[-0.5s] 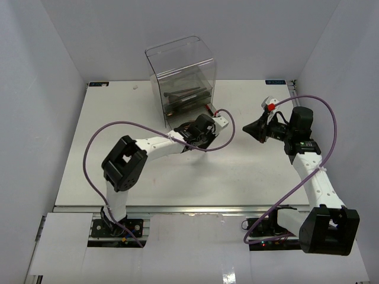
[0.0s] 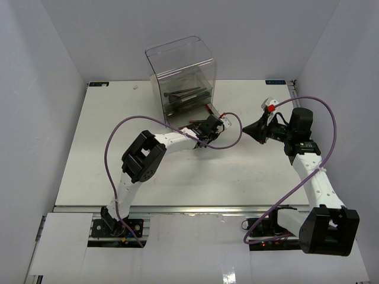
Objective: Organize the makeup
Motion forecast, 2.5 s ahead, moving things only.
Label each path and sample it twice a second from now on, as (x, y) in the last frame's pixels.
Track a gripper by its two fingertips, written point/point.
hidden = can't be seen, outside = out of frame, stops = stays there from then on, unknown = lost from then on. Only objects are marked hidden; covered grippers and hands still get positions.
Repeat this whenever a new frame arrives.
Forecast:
smoky clear plastic makeup drawer: (189, 117) (185, 106) (183, 102) stops
robot's left gripper: (202, 137)/(203, 137) (193, 120)/(202, 131) (187, 114)/(198, 127) (193, 128)/(206, 141) (150, 127)/(166, 138) (141, 137)/(159, 146)
robot's right gripper: (242, 129)/(243, 129) (243, 129)/(243, 129) (243, 129)/(244, 129) (240, 135)/(249, 124) (248, 131)/(263, 122) (260, 135)/(277, 129)

